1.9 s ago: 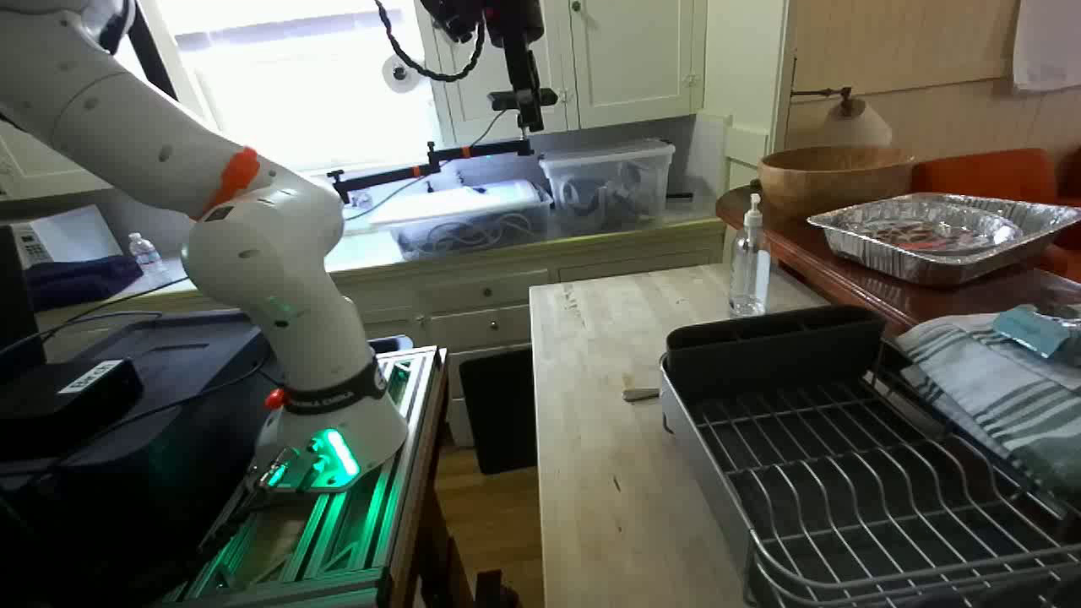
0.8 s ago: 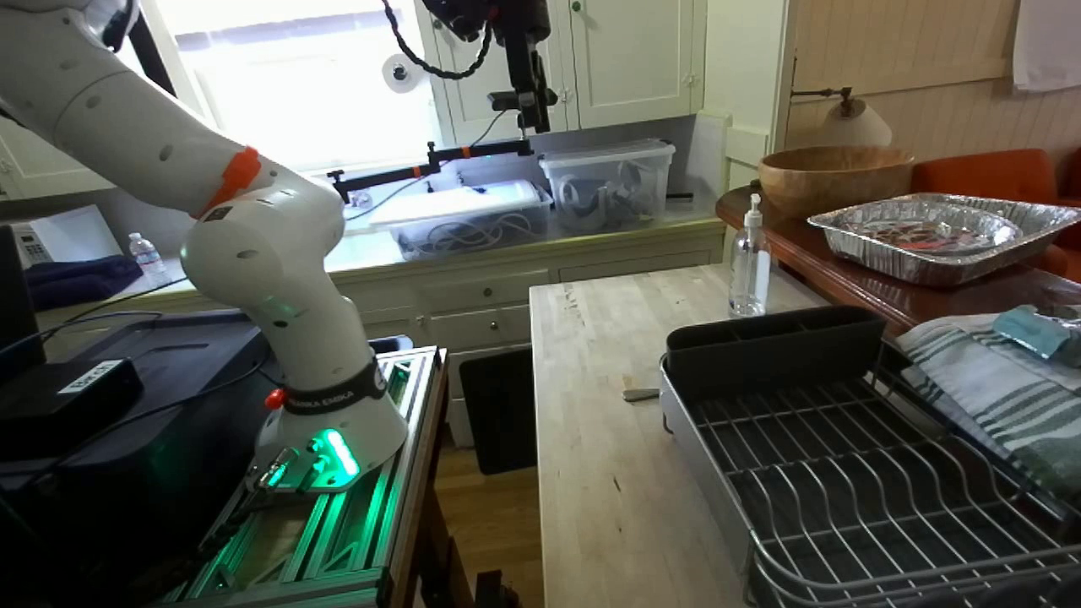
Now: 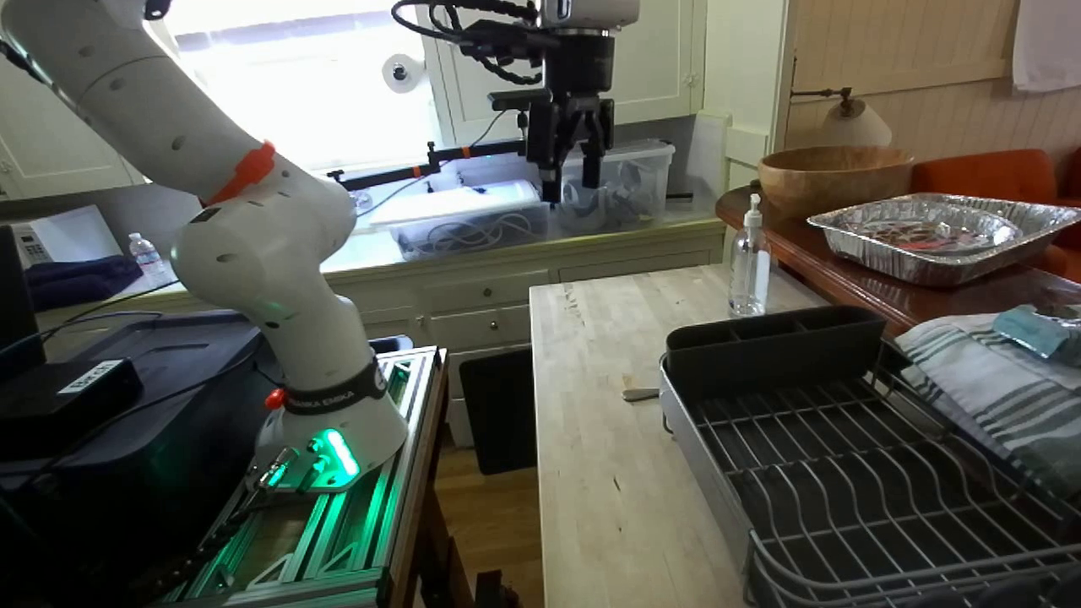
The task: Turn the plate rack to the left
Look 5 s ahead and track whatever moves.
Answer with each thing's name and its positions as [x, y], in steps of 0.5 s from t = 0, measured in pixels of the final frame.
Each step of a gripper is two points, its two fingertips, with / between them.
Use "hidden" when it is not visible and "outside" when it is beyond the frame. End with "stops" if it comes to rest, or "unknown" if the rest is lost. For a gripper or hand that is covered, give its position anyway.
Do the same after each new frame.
gripper: [553, 203]/[589, 190] [585, 273]/[632, 247] [640, 328]/[692, 290] [637, 361]/[689, 324] [641, 362]/[693, 325] [680, 404]/[737, 365] [682, 441]/[743, 405] [681, 461]/[742, 428] [699, 482]/[731, 465] [707, 496]/[727, 483] [713, 521]/[731, 505]

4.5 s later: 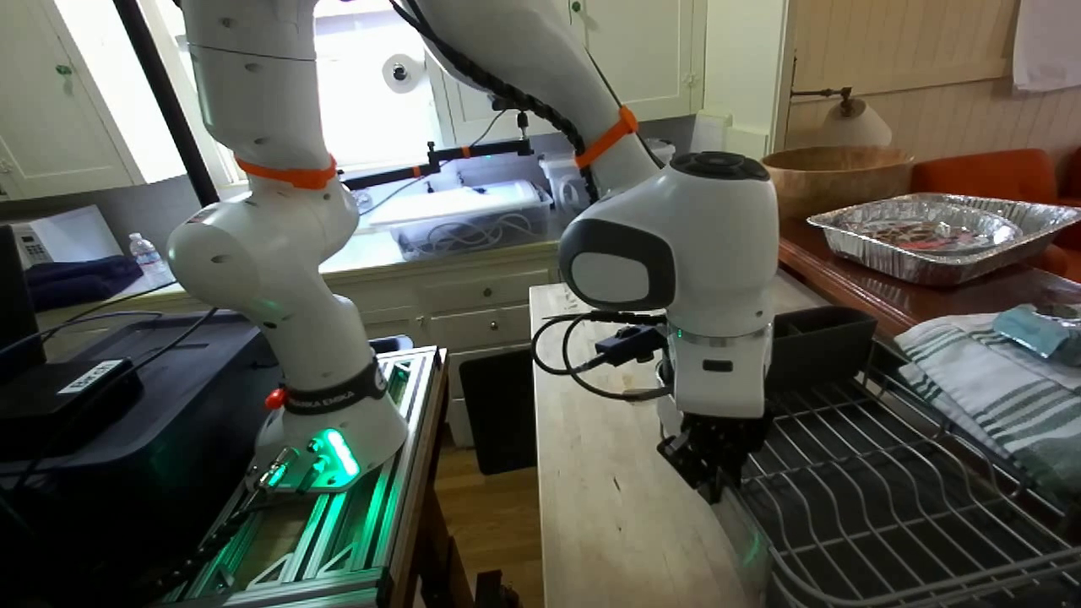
grey plate rack: [861, 468] [860, 471] [859, 475] [852, 477] [837, 479] [814, 484] [794, 486] stops
gripper: [708, 498]/[728, 485] [713, 521]/[730, 505] [713, 530]/[726, 511] [708, 536]/[716, 514] [690, 541]/[693, 517] [680, 557]/[679, 532] [680, 580]/[675, 552] [688, 580]/[681, 510] [635, 554]/[670, 489] [618, 530]/[679, 484] [631, 530]/[691, 492]

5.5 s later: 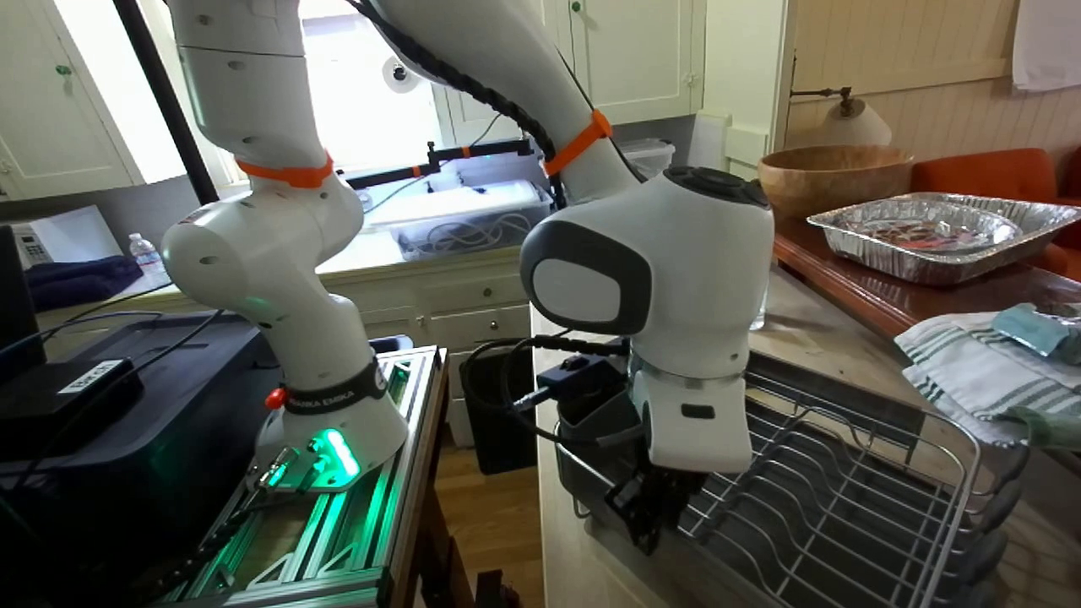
grey plate rack: [790, 486] [802, 484] [807, 483] [807, 483] [817, 491] [830, 504] [840, 508] [846, 508] [840, 506] stops
gripper: [642, 549]/[666, 529] [677, 558]/[683, 550] [705, 568]/[709, 559] [730, 583]/[730, 571] outside/[761, 606] outside outside outside outside outside/[786, 590] outside/[792, 560]

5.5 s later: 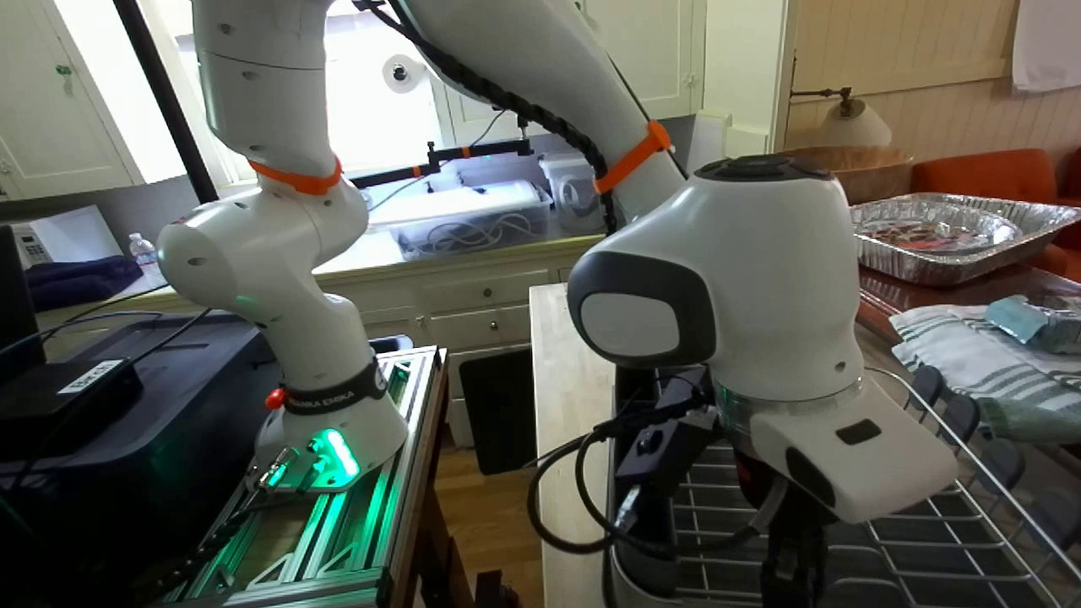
gripper: outside/[810, 558] outside/[828, 567] outside outside outside outside outside outside outside outside outside

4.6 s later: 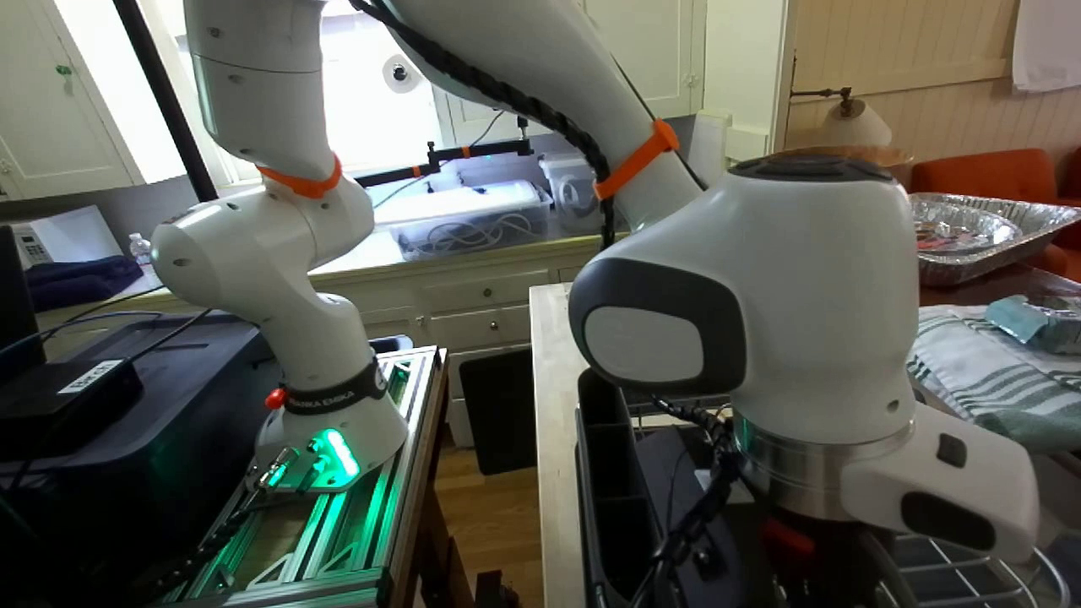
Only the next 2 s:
gripper: outside outside/[826, 599] outside/[802, 490] [750, 483]/[760, 403] [734, 410]/[734, 357]

